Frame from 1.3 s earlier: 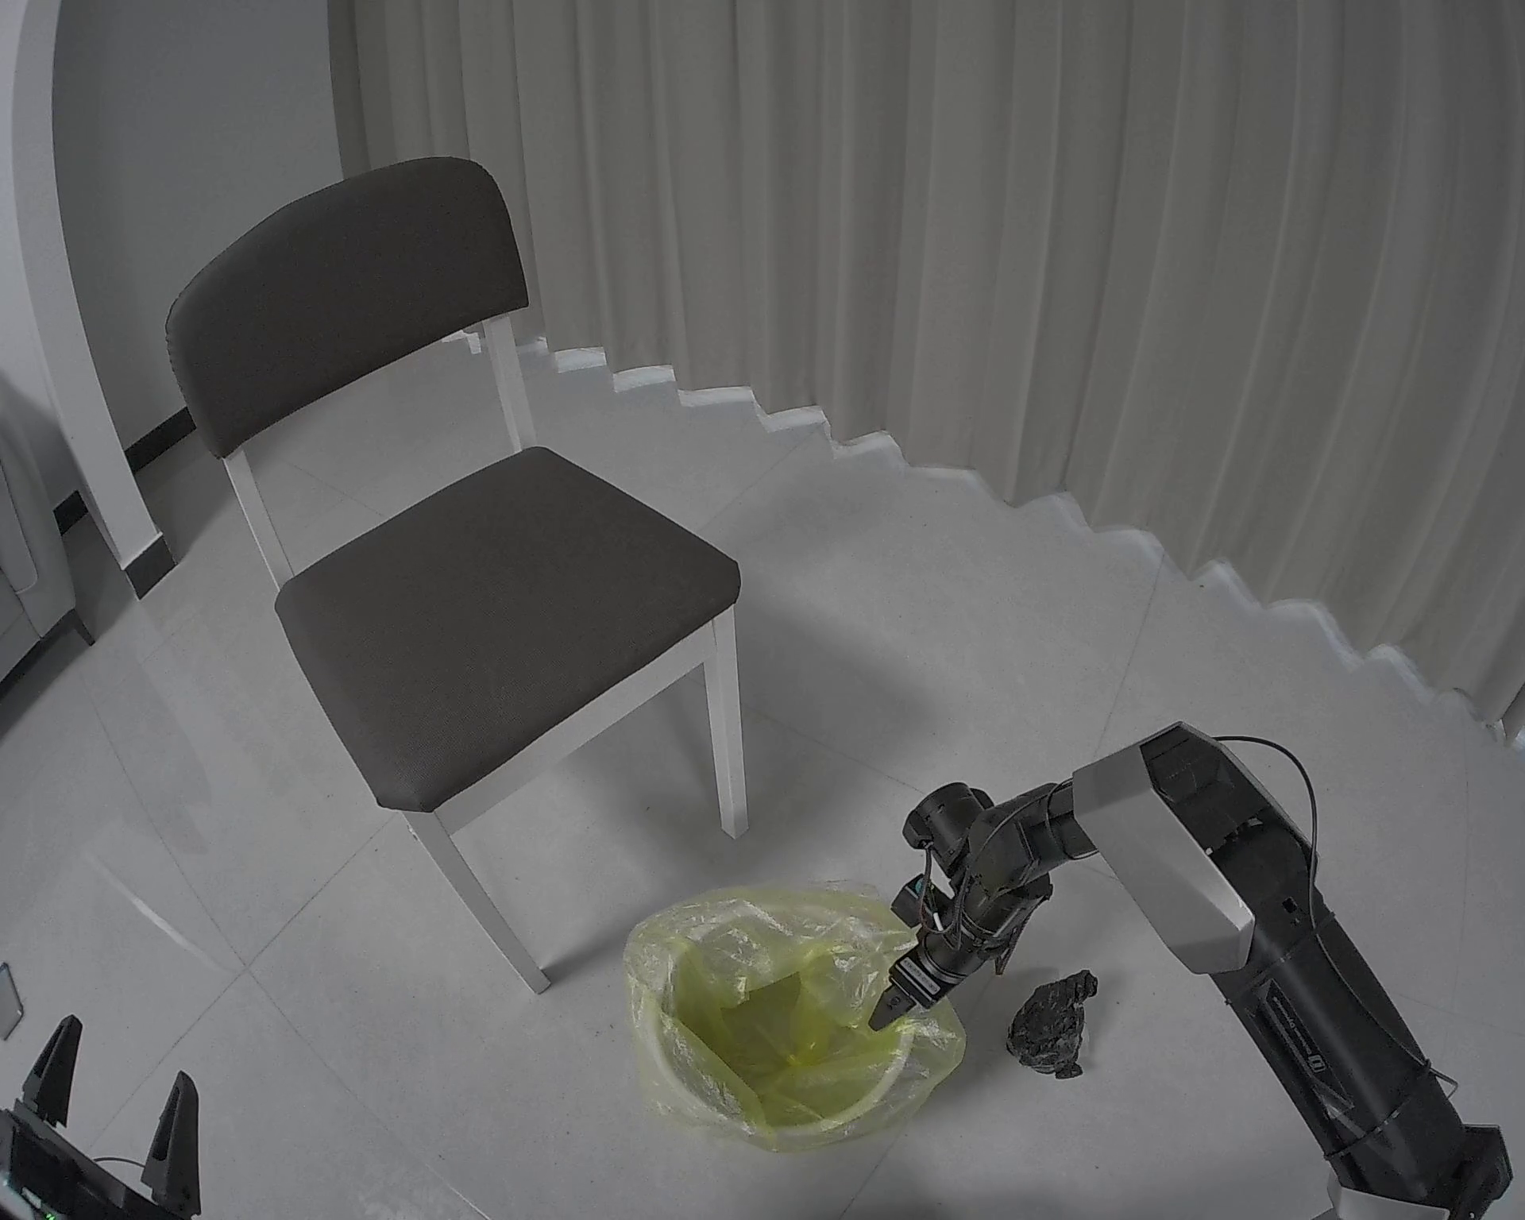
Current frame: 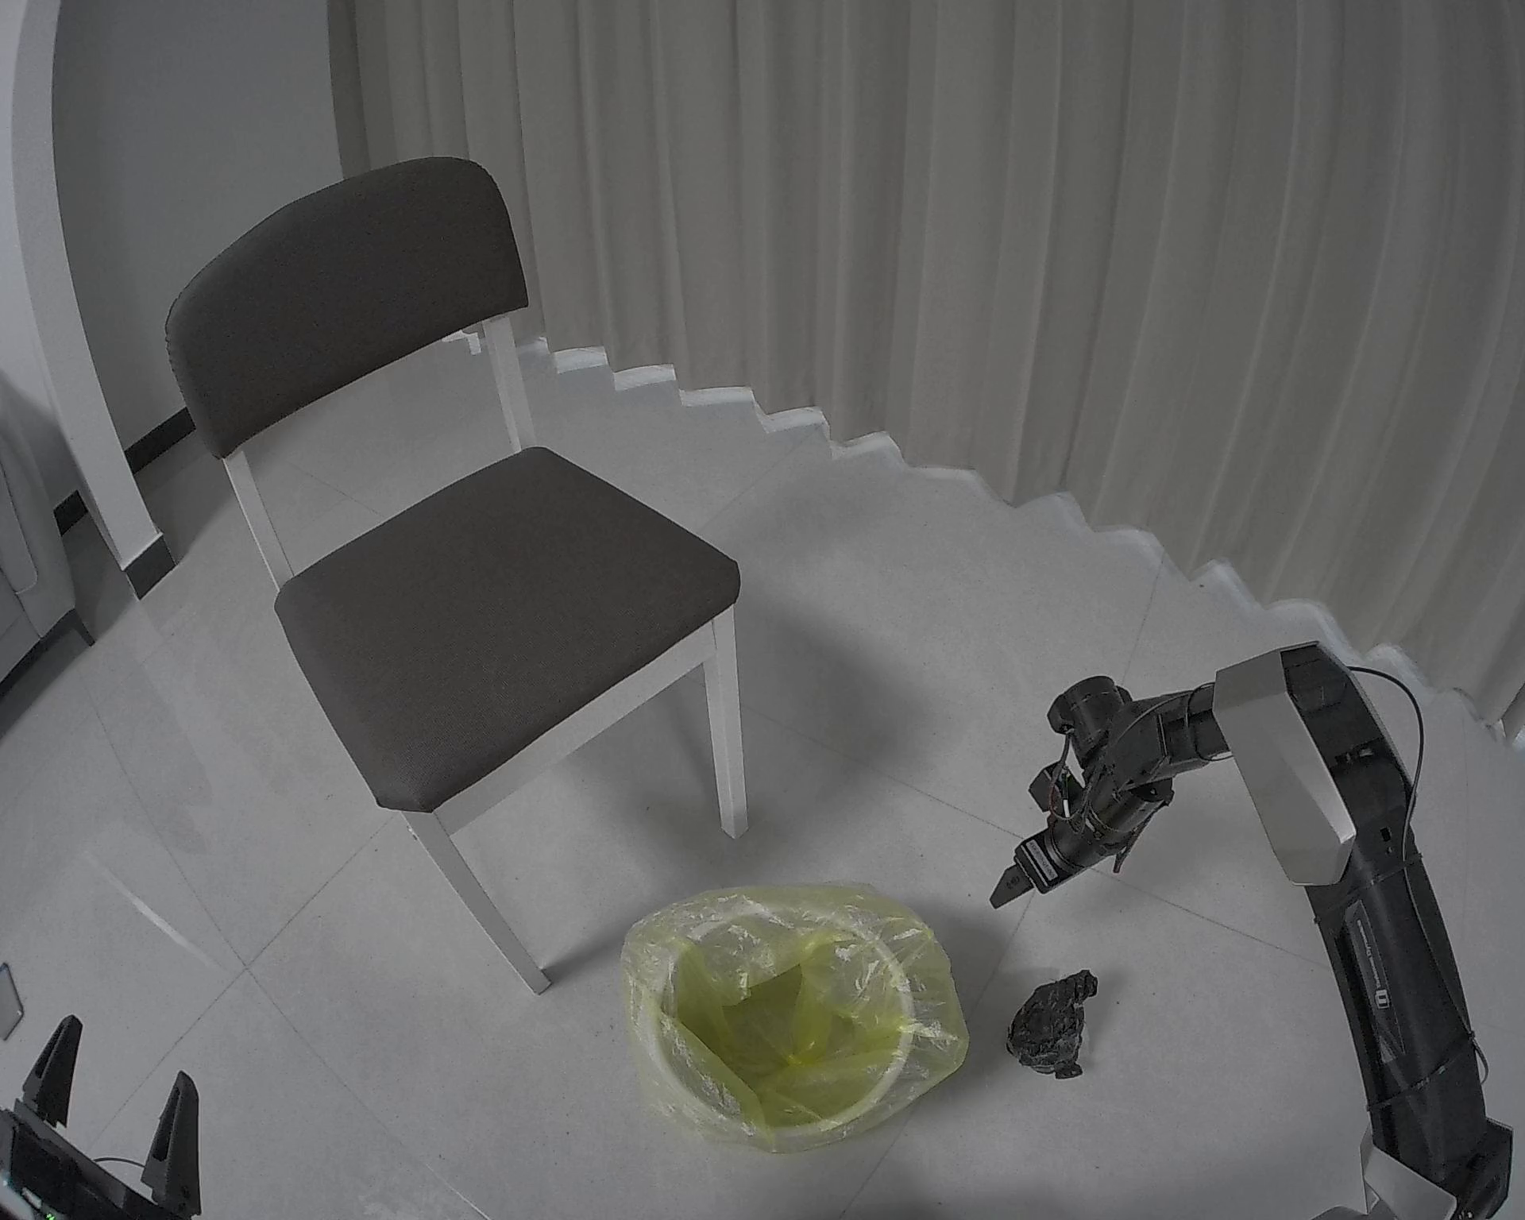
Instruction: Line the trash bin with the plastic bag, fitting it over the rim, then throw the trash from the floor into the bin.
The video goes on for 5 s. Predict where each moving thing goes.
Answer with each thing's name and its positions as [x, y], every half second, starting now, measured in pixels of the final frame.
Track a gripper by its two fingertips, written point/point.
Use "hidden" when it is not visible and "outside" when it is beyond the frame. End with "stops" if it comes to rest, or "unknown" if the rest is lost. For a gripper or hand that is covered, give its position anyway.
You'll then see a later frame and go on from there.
crumpled black plastic trash: [1051, 1025] [1051, 1025] [1051, 1025] [1051, 1025] [1047, 1002] [1041, 972] [1037, 953] [1037, 953] [1038, 949] [980, 833] [863, 784]
robot's right gripper: [998, 903]/[1067, 866] [1002, 916]/[1070, 881] [997, 833]/[1069, 802] [985, 791]/[1058, 762] [992, 783]/[1065, 758] [1008, 791]/[1080, 767] [1016, 914]/[1085, 890] [1016, 930]/[1084, 905] [1051, 920]/[1055, 919] [1059, 730]/[1063, 729] [877, 713]/[881, 710]

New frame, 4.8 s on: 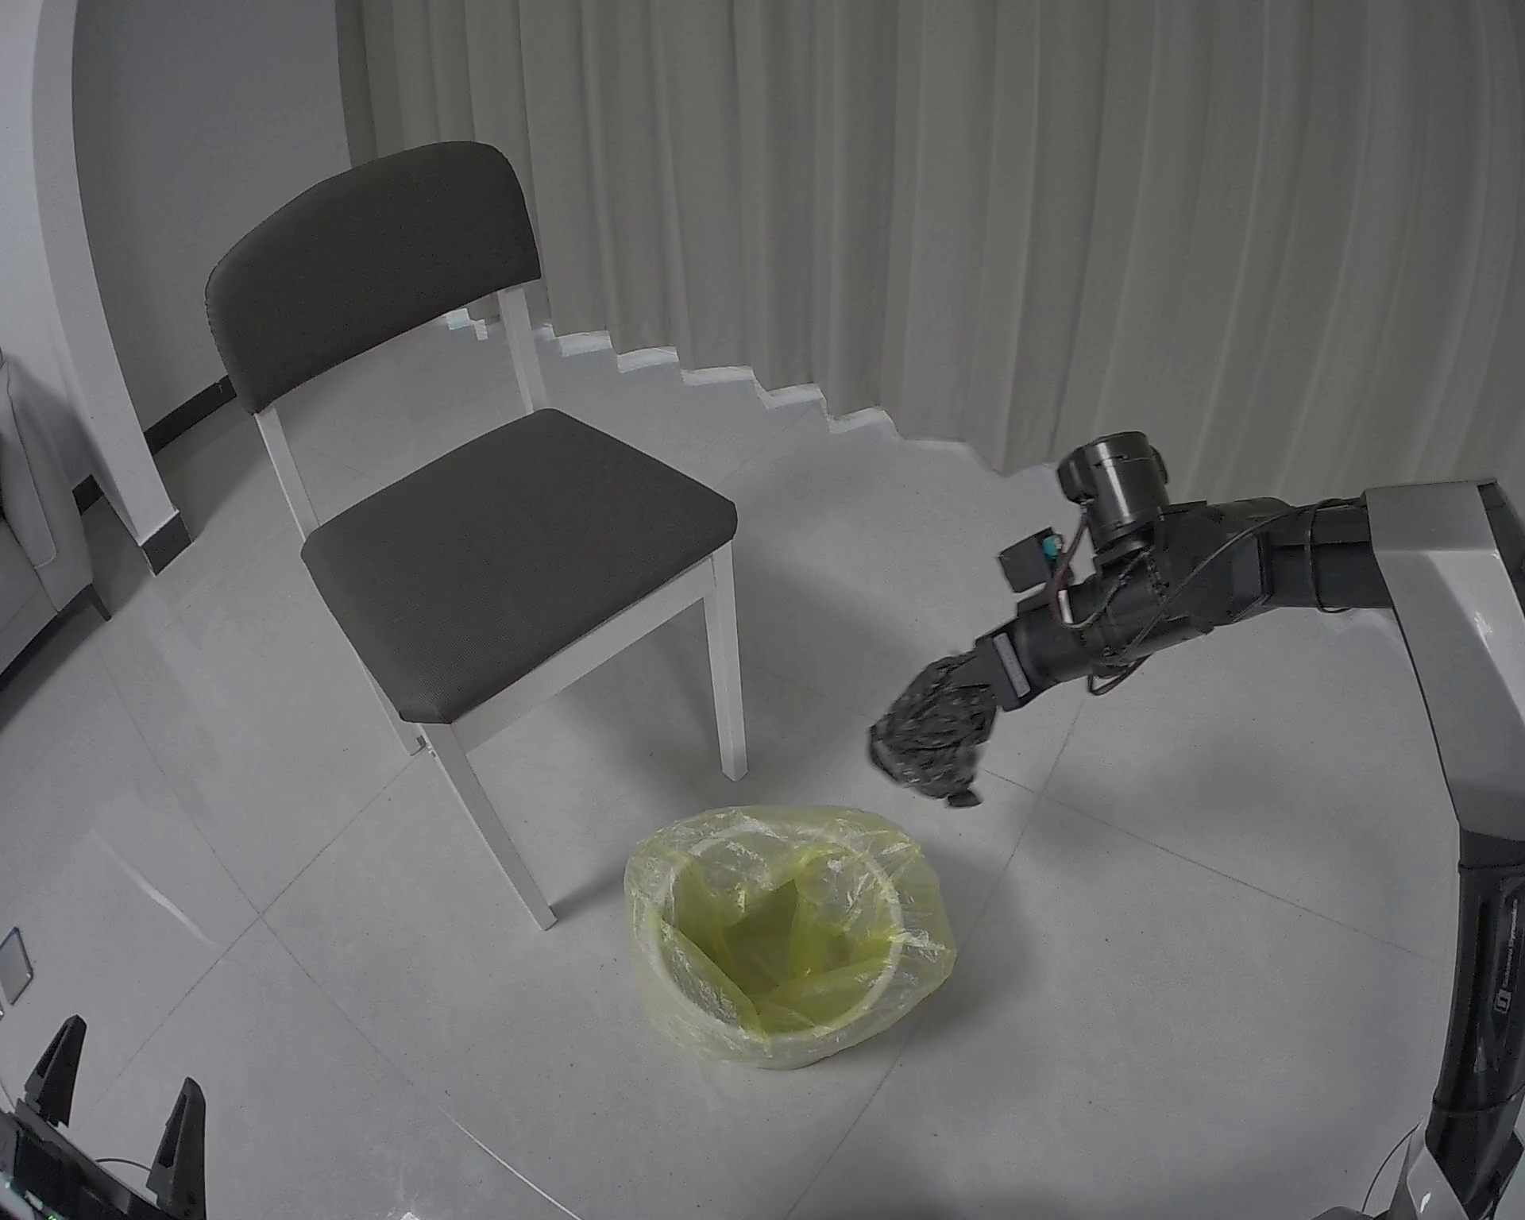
crumpled black plastic trash: [932, 736] [784, 854] [790, 907] [776, 991] stops
robot's right gripper: [960, 680]/[964, 677] [806, 808]/[810, 804] [800, 852]/[804, 848] [754, 881]/[825, 819] [831, 844]/[903, 790] [948, 810]/[1026, 761] [1123, 705]/[1216, 662] [1370, 617]/[1456, 593] [1523, 861]/outside [1497, 997]/outside [1423, 1044]/[1505, 967]

